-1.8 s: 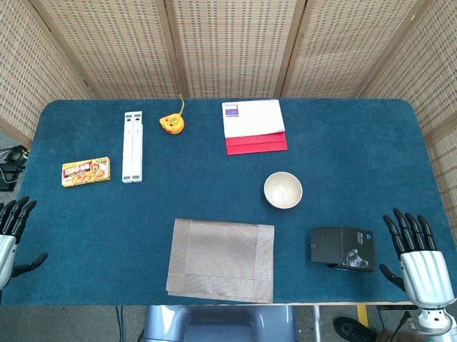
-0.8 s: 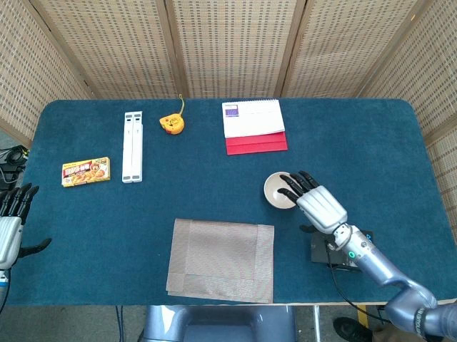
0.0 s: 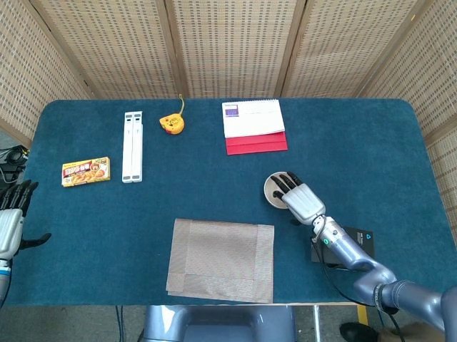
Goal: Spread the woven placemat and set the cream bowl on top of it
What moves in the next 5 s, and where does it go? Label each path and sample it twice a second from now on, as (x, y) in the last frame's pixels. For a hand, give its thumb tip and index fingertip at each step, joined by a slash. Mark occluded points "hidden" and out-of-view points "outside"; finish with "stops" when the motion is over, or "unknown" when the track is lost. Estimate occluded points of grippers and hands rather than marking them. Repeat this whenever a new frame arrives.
cream bowl: (283, 190) (274, 184) (310, 169) (336, 159) (341, 170) stops
left hand: (51, 234)/(38, 182) (51, 234)/(39, 183) (53, 235)/(42, 184) (56, 235)/(45, 184) (56, 235)/(45, 184) (66, 237)/(60, 186) (129, 251)/(149, 209) (155, 265)/(173, 237) (179, 277)/(194, 261) (186, 277)/(202, 261) (192, 276)/(207, 261)
right hand: (291, 221)/(274, 194) (288, 200)/(282, 187) (321, 182)/(318, 169) (346, 170)/(345, 156) (346, 187)/(338, 145) (363, 202)/(355, 155) (378, 240)/(378, 192) (381, 241)/(382, 192) (383, 241)/(385, 192) stops

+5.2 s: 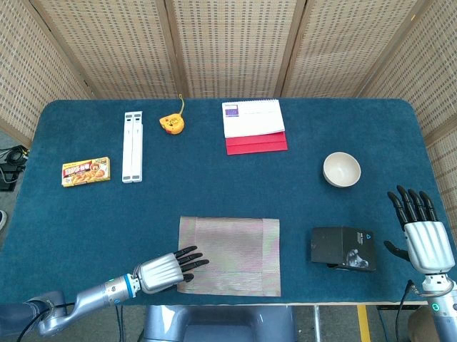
woven placemat: (229, 256) (232, 255) (235, 253) (235, 253) (234, 253) (231, 247) (222, 217) (218, 207) stops
left hand: (193, 276)/(209, 261) (197, 277)/(213, 262) (200, 276)/(216, 261) (202, 275)/(219, 259) (204, 261)/(222, 243) (194, 204)/(201, 188) (172, 164)/(172, 150) (152, 157)/(149, 118) (117, 171)/(109, 118) (74, 198)/(57, 145) (78, 201)/(64, 149)
right hand: (384, 242)/(388, 192) (385, 242)/(388, 192) (385, 242)/(389, 192) (386, 242)/(389, 192) (386, 242)/(390, 192) (384, 243)/(388, 194) (383, 243)/(385, 194) (374, 244)/(370, 196) (336, 250)/(323, 213) (275, 263)/(255, 247) (262, 264)/(241, 250)

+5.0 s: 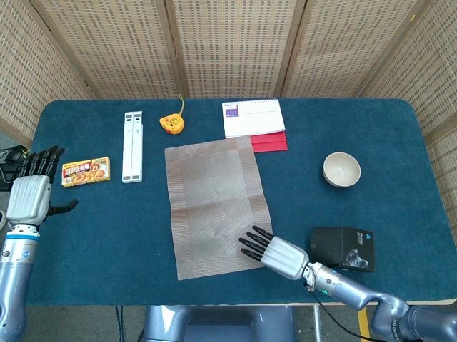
woven placemat: (218, 207) (218, 207) (218, 207) (216, 203) (224, 211) (234, 213) (257, 193) (267, 197) stops
left hand: (78, 201)/(64, 149) (79, 202)/(66, 149) (79, 202)/(67, 150) (81, 202)/(69, 150) (82, 203)/(71, 151) (83, 204)/(72, 152) (83, 205)/(73, 152) (88, 207)/(81, 155) (113, 208)/(119, 160) (151, 207)/(173, 168) (179, 207)/(202, 175)
right hand: (262, 264)/(241, 250) (260, 264)/(238, 249) (256, 261)/(236, 247) (250, 249)/(233, 237) (247, 249)/(244, 243) (267, 246)/(263, 239) (287, 188)/(281, 180) (313, 179)/(297, 150) (348, 220)/(331, 178) (361, 247)/(350, 196) (368, 250)/(358, 197)

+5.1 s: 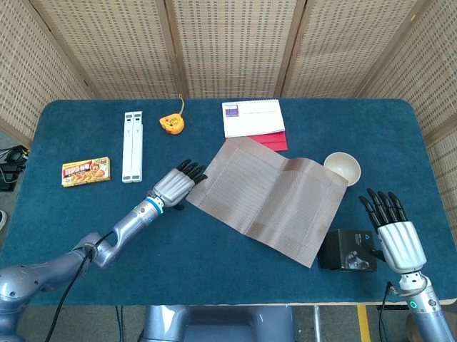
woven placemat: (268, 199) (268, 199) (268, 199) (268, 199) (268, 199) (269, 199) (267, 200) (258, 203) (238, 214) (224, 223) (214, 229)
left hand: (184, 207)/(207, 177) (191, 205)/(216, 177) (189, 203)/(211, 174) (188, 203)/(210, 175) (191, 199)/(212, 175) (196, 193)/(212, 175) (199, 189)/(208, 179) (190, 203)/(198, 194) (172, 233)/(180, 223) (161, 253)/(171, 244) (151, 260)/(160, 251)
right hand: (369, 250)/(359, 197) (371, 249)/(361, 195) (371, 248)/(363, 194) (371, 249)/(362, 196) (370, 249)/(361, 196) (370, 250)/(361, 196) (370, 251)/(360, 196) (367, 252)/(359, 198) (359, 251)/(356, 202) stops

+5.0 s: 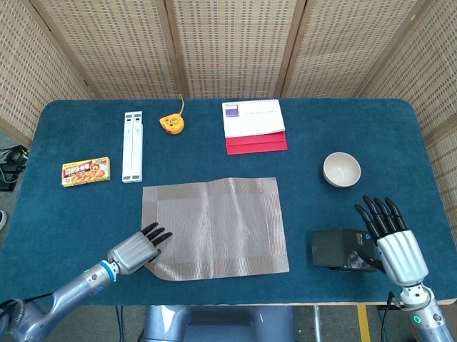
cream bowl: (341, 170) (341, 170) (341, 170) (341, 170) (341, 170) (341, 170) (341, 170) (341, 168) (341, 162) (325, 158) (269, 183)
woven placemat: (214, 229) (207, 232) (202, 234) stops
left hand: (151, 260)/(160, 251) (144, 262)/(153, 253) (140, 264)/(149, 255) (118, 264)/(149, 224) (99, 219)/(102, 167) (80, 209)/(71, 155) stops
right hand: (357, 251)/(355, 205) (357, 251)/(354, 206) (356, 252)/(354, 207) (357, 249)/(354, 204) (360, 235)/(356, 188) (356, 211)/(349, 166) (351, 204)/(343, 169) (347, 194)/(345, 175) (343, 183)/(344, 176) (331, 179)/(331, 172) (283, 200)/(276, 188)

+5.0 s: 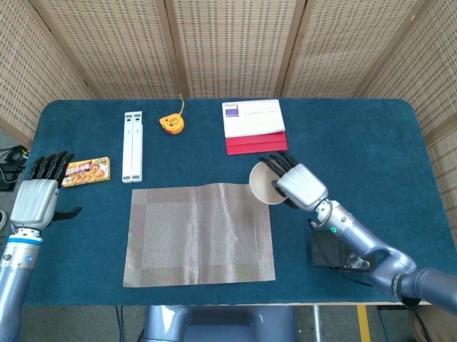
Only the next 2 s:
cream bowl: (269, 183) (221, 226) (205, 243) (205, 240) (206, 239)
right hand: (283, 200)/(276, 188) (232, 232)/(225, 222) (216, 244)/(207, 234) (220, 241)/(203, 225) (236, 228)/(216, 206)

